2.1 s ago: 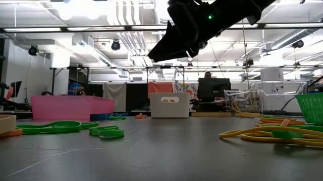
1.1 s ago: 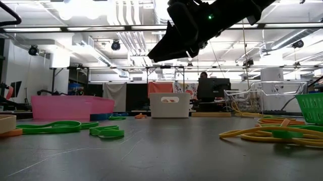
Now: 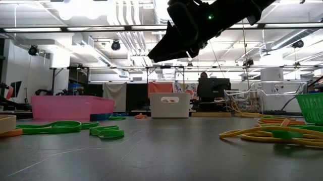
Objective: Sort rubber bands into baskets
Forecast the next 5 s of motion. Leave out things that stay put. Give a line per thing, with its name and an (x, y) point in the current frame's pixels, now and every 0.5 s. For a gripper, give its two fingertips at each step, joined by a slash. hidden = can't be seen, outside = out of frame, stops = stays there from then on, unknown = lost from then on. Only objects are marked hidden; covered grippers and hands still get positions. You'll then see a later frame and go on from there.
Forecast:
green rubber band: (74, 125) (74, 125) (74, 125) (74, 125) (74, 125) (91, 117) (134, 98) (262, 47) hidden hidden hidden
green rubber band: (49, 129) (49, 129) (49, 129) (49, 129) (49, 129) (53, 129) (63, 129) stops
left gripper: outside (61, 23)/(64, 21) (74, 33)/(82, 31) (76, 34)/(83, 31) (76, 34)/(82, 31) (78, 33)/(83, 30) (80, 31)/(84, 28) (82, 30)/(86, 27) (84, 28)/(88, 25) stops
right gripper: (148, 56)/(154, 61) (146, 52)/(151, 60) (117, 62)/(124, 70) (84, 97)/(95, 102) (80, 112)/(89, 114) (95, 113)/(101, 114) (126, 85)/(128, 86) (257, 43)/(260, 43) outside outside outside

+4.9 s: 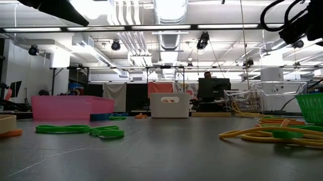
thin yellow rubber band: (281, 123) (281, 123) (281, 123) (281, 123) (281, 123) (268, 121) (243, 122) (237, 123) (237, 123) (237, 123) (232, 121)
orange rubber band: (279, 122) (279, 122) (279, 122) (279, 122) (279, 122) (274, 122) (264, 122) (261, 122) stops
left gripper: (85, 26)/(89, 23) (86, 25)/(90, 22) (87, 25)/(91, 21) (88, 25)/(91, 21) (88, 33)/(91, 29) (88, 34)/(91, 31) (88, 34)/(92, 30) (88, 33)/(92, 30) (89, 32)/(92, 29) stops
right gripper: outside outside outside (256, 106)/(260, 107) (260, 121)/(264, 120) (249, 125)/(251, 124) (178, 80)/(180, 82) (195, 93)/(199, 93) (219, 113)/(217, 112) (226, 125)/(222, 122) (226, 125)/(223, 124)

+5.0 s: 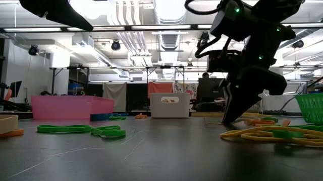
thin yellow rubber band: (232, 121) (226, 122) (226, 122) (213, 103) (199, 85) (207, 66) (232, 61) (236, 76) (240, 92) (241, 101) (242, 105)
left gripper: (90, 31)/(93, 28) (89, 36)/(92, 33) (91, 35)/(94, 31) (92, 35)/(95, 31) (92, 34)/(95, 31) (93, 34)/(96, 30) (94, 33)/(97, 29) (95, 33)/(98, 30) stops
right gripper: (226, 125)/(223, 124) (202, 108)/(201, 106) (224, 120)/(220, 117) (212, 96)/(211, 95) (201, 72)/(202, 73) (210, 52)/(212, 54) (235, 51)/(238, 51) (238, 65)/(243, 65) (241, 80)/(247, 79) (245, 93)/(252, 92) (251, 106)/(256, 105)

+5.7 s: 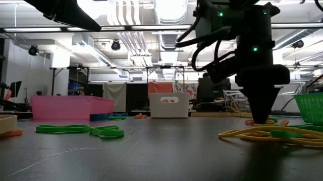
orange rubber band: (260, 122) (210, 99) (159, 76) (114, 61) (89, 76) (81, 91) (92, 93) hidden hidden hidden hidden
right gripper: (259, 125)/(261, 123) (207, 97)/(209, 96) (154, 69)/(157, 70) (107, 50)/(110, 52) (85, 66)/(88, 68) (78, 82)/(83, 84) (83, 88)/(97, 91) (92, 88)/(104, 91) (104, 87)/(111, 90) (125, 101)/(127, 100) (114, 120)/(118, 118)

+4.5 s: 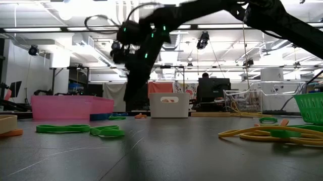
green rubber band: (117, 118) (117, 118) (119, 118) (122, 118) (123, 116) (124, 112) (125, 107) (170, 79) hidden hidden hidden
right gripper: (125, 101)/(127, 100) (114, 120)/(118, 118) (117, 108)/(120, 107) (119, 96)/(122, 97) (120, 91)/(123, 92) (117, 94)/(120, 95) (115, 98)/(117, 99) (167, 76)/(169, 76) outside outside outside

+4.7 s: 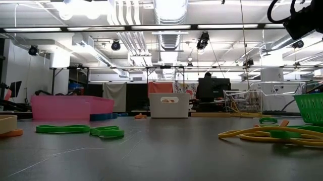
green rubber band: (63, 129) (63, 129) (63, 129) (63, 129) (62, 129) (63, 129) (85, 97) (114, 73) (118, 62) (119, 66) (145, 71)
left gripper: outside (67, 46)/(80, 47) (60, 80)/(74, 77) (50, 118)/(67, 112) (47, 129)/(66, 124) (55, 128)/(63, 126) (84, 94)/(88, 92) (112, 66)/(116, 64) (125, 55)/(129, 52) (127, 55)/(131, 53) (121, 54)/(125, 51)
right gripper: outside (229, 26)/(227, 35) (217, 37)/(217, 46) (212, 33)/(211, 46) (212, 27)/(211, 42) (212, 28)/(211, 42) (193, 51)/(195, 60) (151, 58)/(156, 68) (130, 52)/(137, 64) (131, 54)/(133, 62) (149, 61)/(151, 65)

